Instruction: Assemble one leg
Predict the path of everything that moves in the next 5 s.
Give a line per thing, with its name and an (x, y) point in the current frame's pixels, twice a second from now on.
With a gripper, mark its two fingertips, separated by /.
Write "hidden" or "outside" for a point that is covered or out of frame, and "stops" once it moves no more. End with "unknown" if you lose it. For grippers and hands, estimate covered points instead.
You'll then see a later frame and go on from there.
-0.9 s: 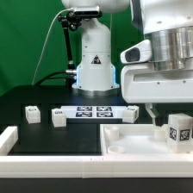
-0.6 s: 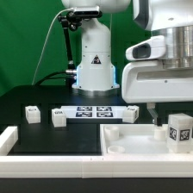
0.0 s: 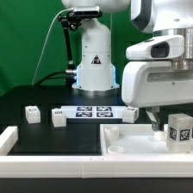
white table leg with tags: (180, 133) (178, 133) (177, 133) (176, 133) (177, 133) (180, 133) (180, 133) (180, 133) (177, 133) (173, 133) (174, 133)
white square tabletop: (150, 142) (148, 142) (149, 142) (149, 142) (150, 142) (150, 142) (150, 142) (150, 142) (147, 142) (144, 142) (146, 141)
gripper: (162, 130)/(191, 126) (170, 129)/(185, 127) (168, 130)/(185, 129) (169, 130)/(185, 130) (173, 129)/(185, 131) (163, 124)/outside (162, 123)/outside (163, 127)/outside (168, 128)/(184, 126) (167, 128)/(184, 127) (166, 128)/(184, 128)

